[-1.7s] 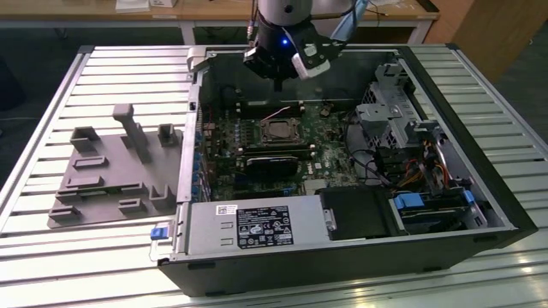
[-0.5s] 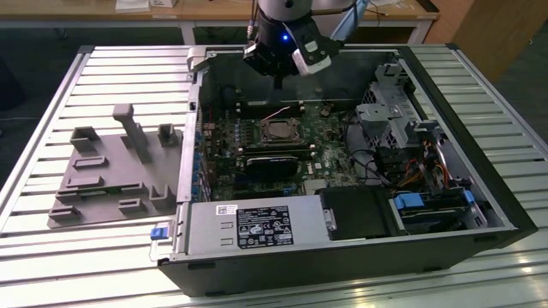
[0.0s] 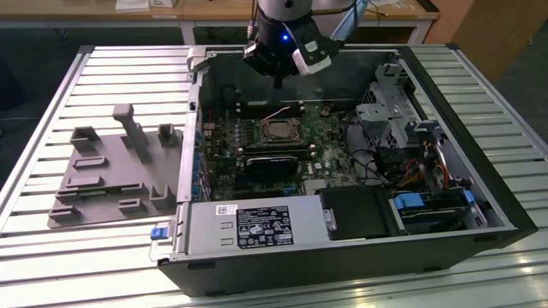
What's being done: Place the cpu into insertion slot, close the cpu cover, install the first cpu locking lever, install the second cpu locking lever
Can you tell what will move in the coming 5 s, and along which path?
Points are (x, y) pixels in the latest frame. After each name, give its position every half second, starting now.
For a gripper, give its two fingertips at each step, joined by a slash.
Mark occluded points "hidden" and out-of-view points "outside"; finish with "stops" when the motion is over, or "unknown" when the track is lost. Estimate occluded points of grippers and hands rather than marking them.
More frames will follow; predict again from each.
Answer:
gripper: (278, 90)/(277, 90) (278, 90)/(277, 90) (278, 90)/(278, 90) (279, 92)/(279, 92) (279, 95)/(279, 95) (279, 98)/(279, 98) (279, 101)/(278, 101) stops

